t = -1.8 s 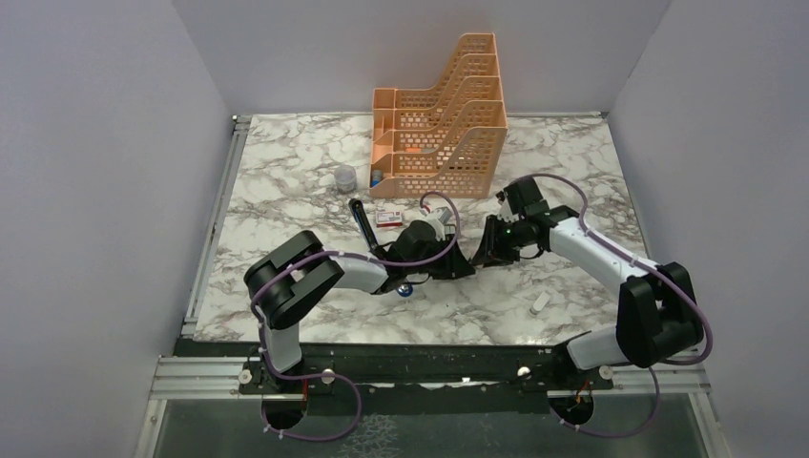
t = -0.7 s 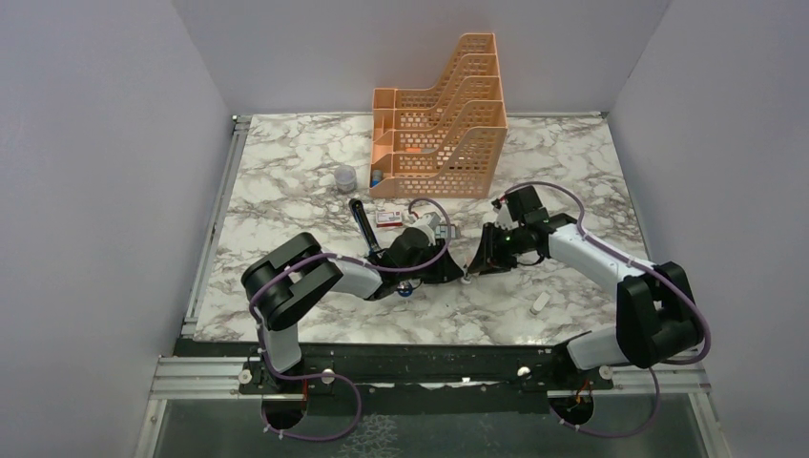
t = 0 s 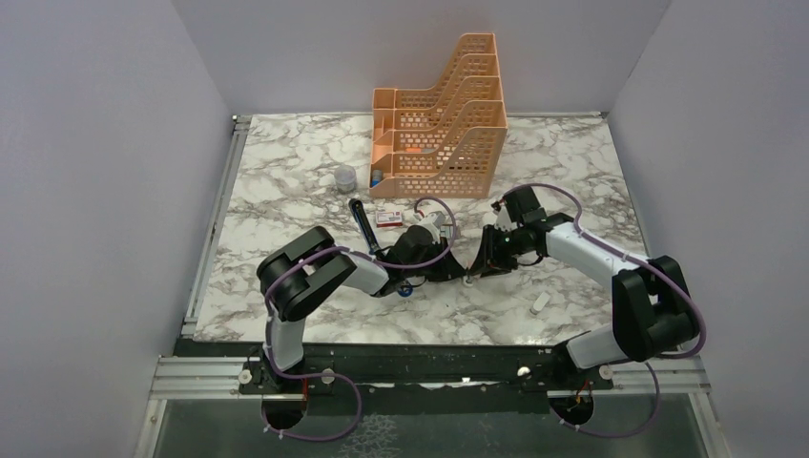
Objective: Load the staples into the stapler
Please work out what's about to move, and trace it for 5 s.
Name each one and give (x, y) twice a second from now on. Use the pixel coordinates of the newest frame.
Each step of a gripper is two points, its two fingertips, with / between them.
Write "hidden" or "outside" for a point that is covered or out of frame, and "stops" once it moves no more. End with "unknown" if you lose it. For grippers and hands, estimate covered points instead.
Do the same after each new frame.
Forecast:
small pink stapler: (470, 276) (474, 271) (477, 268) (478, 263) (478, 257) (478, 256) hidden hidden (484, 249) (502, 232) (503, 232)
robot's left gripper: (463, 272)/(465, 272) (467, 268)/(468, 268) (469, 266)/(469, 266) (469, 267)/(469, 267) (469, 266)/(469, 266) (467, 267)/(469, 266) (456, 267)/(464, 266) (426, 265)/(448, 263) (420, 263)/(443, 261) (419, 258)/(442, 257) (424, 256)/(447, 259)
robot's right gripper: (471, 272)/(476, 274) (474, 262)/(481, 264) (476, 259)/(483, 260) (475, 251)/(483, 252) (474, 235)/(482, 236) (473, 239)/(492, 242) (475, 255)/(496, 258) (466, 269)/(485, 269) (476, 258)/(487, 259) (493, 240)/(506, 242) (507, 234)/(538, 244)

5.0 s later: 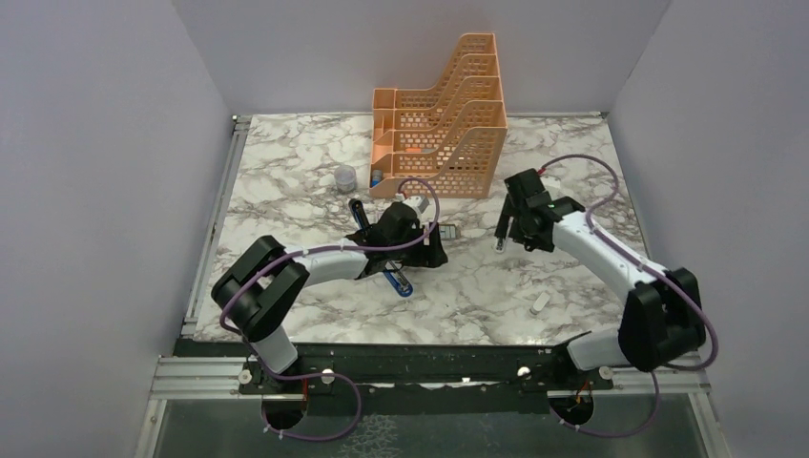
small white stapler: (541, 301) (541, 301) (538, 300) (536, 299) (528, 283) (519, 269) (519, 272) (519, 273) (516, 272) (513, 271) (510, 271)
robot's left gripper: (424, 256)/(447, 259) (427, 244)/(450, 250) (426, 245)/(448, 252) (427, 249)/(449, 255) (434, 250)/(456, 256) (439, 256)/(461, 261) (445, 258)/(467, 262) (456, 261)/(473, 264) (476, 269)/(489, 270) (487, 271)/(497, 270) (492, 274)/(499, 272)
robot's right gripper: (506, 235)/(537, 244) (542, 277)/(567, 297) (533, 298)/(548, 311) (527, 297)/(536, 302) (520, 274)/(529, 278) (513, 267)/(522, 271) (509, 264)/(529, 273) (510, 273)/(522, 278) (512, 271)/(518, 274) (504, 269)/(510, 273) (503, 272)/(509, 276)

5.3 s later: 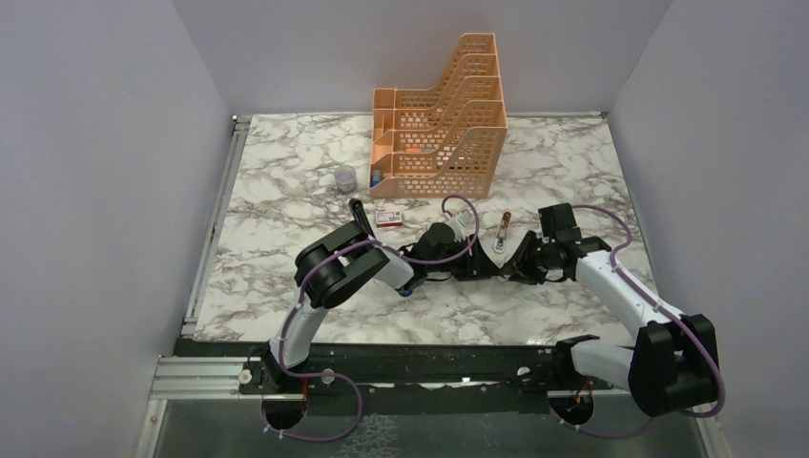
small white stapler: (508, 271) (509, 270) (509, 270) (508, 264) (509, 261) (511, 257) (511, 257) (511, 257) (519, 254) (527, 251) (528, 252)
robot's left gripper: (492, 273)/(500, 272) (497, 275)/(498, 274) (497, 275)/(497, 275) (497, 271)/(497, 271) (497, 269)/(497, 269) (496, 270)/(497, 270) (495, 272)/(501, 271) (495, 272)/(500, 271) (481, 270)/(494, 269) (452, 255)/(471, 257) (442, 231)/(466, 235)
robot's right gripper: (501, 272)/(507, 276) (499, 275)/(504, 279) (506, 268)/(512, 272) (507, 260)/(513, 264) (512, 253)/(518, 257) (517, 238)/(524, 242) (509, 242)/(527, 252) (502, 256)/(520, 264) (505, 259)/(514, 262) (525, 248)/(533, 252) (521, 243)/(537, 250)

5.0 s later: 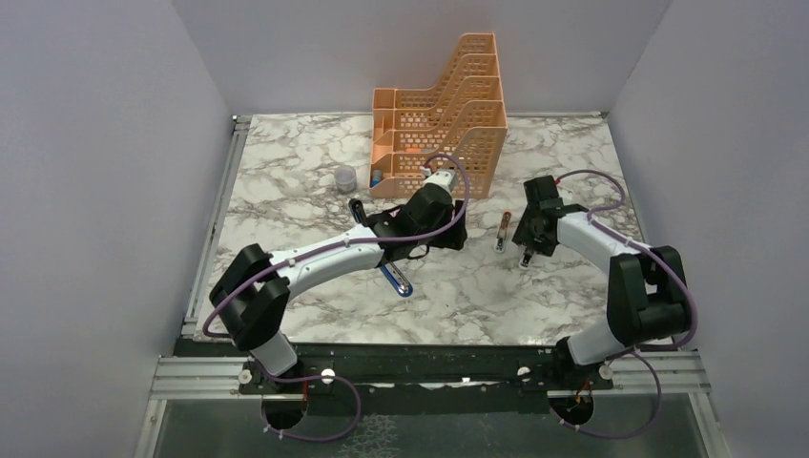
robot's left gripper: (441, 230)/(465, 235) (396, 197)/(428, 201) (348, 191)/(387, 195) (330, 193)/(371, 196) stops
robot's right gripper: (521, 242)/(537, 250) (518, 223)/(536, 230) (455, 217)/(471, 217) (437, 204)/(444, 204) (439, 218)/(445, 218) (451, 226)/(457, 226) (450, 241)/(456, 241) (443, 233)/(445, 232) (439, 240)/(444, 239) stops

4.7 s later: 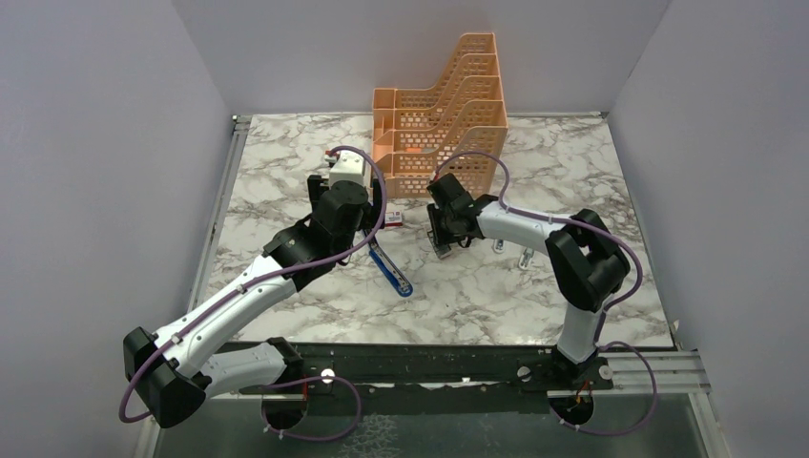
robot's right gripper: (435, 241)/(443, 240) (437, 241)/(444, 239) (439, 240)/(443, 239) (442, 237)/(446, 236) (463, 265)/(467, 264) (462, 271)/(474, 268) (465, 264)/(476, 263) (465, 269)/(479, 268) stops

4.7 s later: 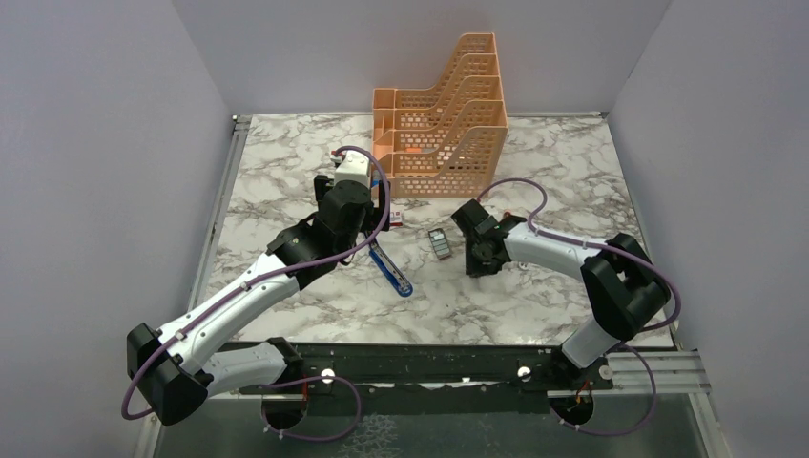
robot's right gripper: (472, 272)/(479, 272) (469, 270)/(477, 271) (471, 270)/(475, 270) (480, 258)/(485, 259) (500, 238)/(505, 239) stops

